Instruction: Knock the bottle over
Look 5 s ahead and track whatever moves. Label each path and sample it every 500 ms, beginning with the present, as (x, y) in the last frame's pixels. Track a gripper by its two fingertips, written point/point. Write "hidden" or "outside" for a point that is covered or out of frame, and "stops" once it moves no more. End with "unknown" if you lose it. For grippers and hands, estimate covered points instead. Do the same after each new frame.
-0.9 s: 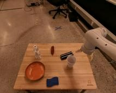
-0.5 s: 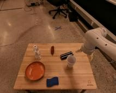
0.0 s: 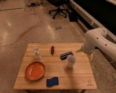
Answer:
robot's right gripper: (88, 60)/(75, 52) (88, 60)/(75, 52) (88, 60)/(75, 52) (87, 59)/(74, 52) (75, 53)/(62, 47) (64, 49)/(51, 45) (56, 47)/(43, 45) (49, 47)/(36, 45) (45, 48)/(32, 47) (42, 48)/(29, 48) (44, 49)/(32, 48)

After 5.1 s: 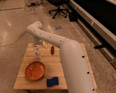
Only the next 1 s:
white patterned bottle: (37, 53) (41, 53) (49, 52)
robot's right gripper: (45, 49)/(33, 48) (51, 49)/(39, 48) (57, 49)/(45, 47)

